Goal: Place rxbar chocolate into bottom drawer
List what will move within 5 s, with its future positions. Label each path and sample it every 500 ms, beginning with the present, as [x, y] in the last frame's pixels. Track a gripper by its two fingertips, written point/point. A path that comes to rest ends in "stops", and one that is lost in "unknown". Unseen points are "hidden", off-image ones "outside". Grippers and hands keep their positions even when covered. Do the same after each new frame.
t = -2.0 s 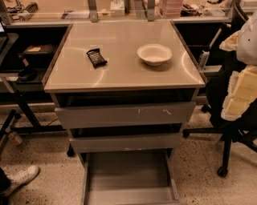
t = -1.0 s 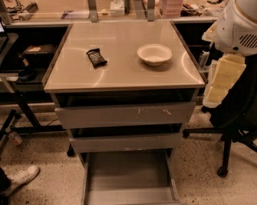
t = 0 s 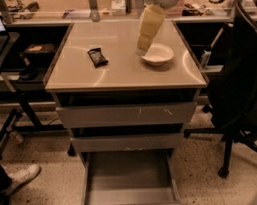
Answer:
robot gripper with yellow fingers: [140, 54]/[145, 4] [131, 49]/[138, 1] [115, 46]/[122, 3] [97, 46]/[106, 8] [94, 47]/[103, 10] [93, 48]/[102, 14] [92, 53]/[100, 24] [90, 57]/[98, 30] [87, 60]/[96, 36] [85, 64]/[94, 40] [83, 68]/[92, 45]

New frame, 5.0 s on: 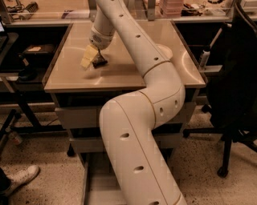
black rxbar chocolate bar: [97, 58] [97, 58] [96, 59] [94, 62] [93, 63] [93, 62] [94, 56] [97, 54] [99, 55] [99, 57] [102, 54]
robot gripper with yellow fingers: [83, 68]/[92, 45] [85, 69]/[93, 48] [86, 70]/[94, 50] [88, 66]/[91, 59] [87, 66]/[90, 60] [86, 64]/[89, 59] [86, 58]/[90, 53] [90, 56]/[93, 51] [91, 56]/[95, 51] [92, 58]/[95, 53] [94, 54]/[97, 49]

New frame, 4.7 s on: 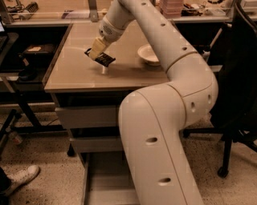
black rxbar chocolate bar: [100, 57] [104, 52] [108, 47] [111, 51] [110, 75] [110, 94] [109, 101] [108, 111] [109, 125] [111, 134] [113, 143]
robot gripper with yellow fingers: [92, 58]/[95, 53] [95, 52]/[98, 46] [98, 45]/[101, 39] [99, 49]/[102, 43] [99, 73]/[101, 66] [98, 92]/[100, 84] [97, 98]/[100, 91] [97, 108]/[99, 101] [99, 121]/[102, 115] [102, 130]/[105, 125] [106, 139]/[108, 135]

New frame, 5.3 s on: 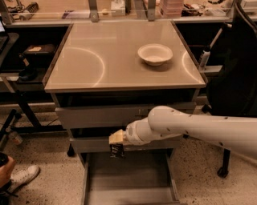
black rxbar chocolate bar: [116, 147] [120, 153] [118, 157] [119, 162] [120, 167] [119, 171] [119, 177] [118, 178] [118, 180] [118, 181] [120, 181]
robot gripper with yellow fingers: [110, 143]/[112, 138] [114, 148]/[115, 144] [112, 152]/[114, 148] [113, 157]/[115, 154] [114, 162]/[116, 159] [113, 167]/[116, 166] [114, 172]/[117, 172] [113, 173]/[117, 174] [113, 175]/[117, 176] [113, 176]/[117, 178] [115, 176]/[119, 179]

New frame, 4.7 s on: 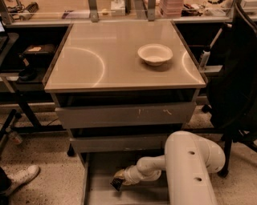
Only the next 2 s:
robot gripper with yellow fingers: [114, 176]/[118, 179] [116, 176]/[120, 179] [117, 176]/[121, 179] [117, 176]/[123, 181] [117, 176]/[129, 186]

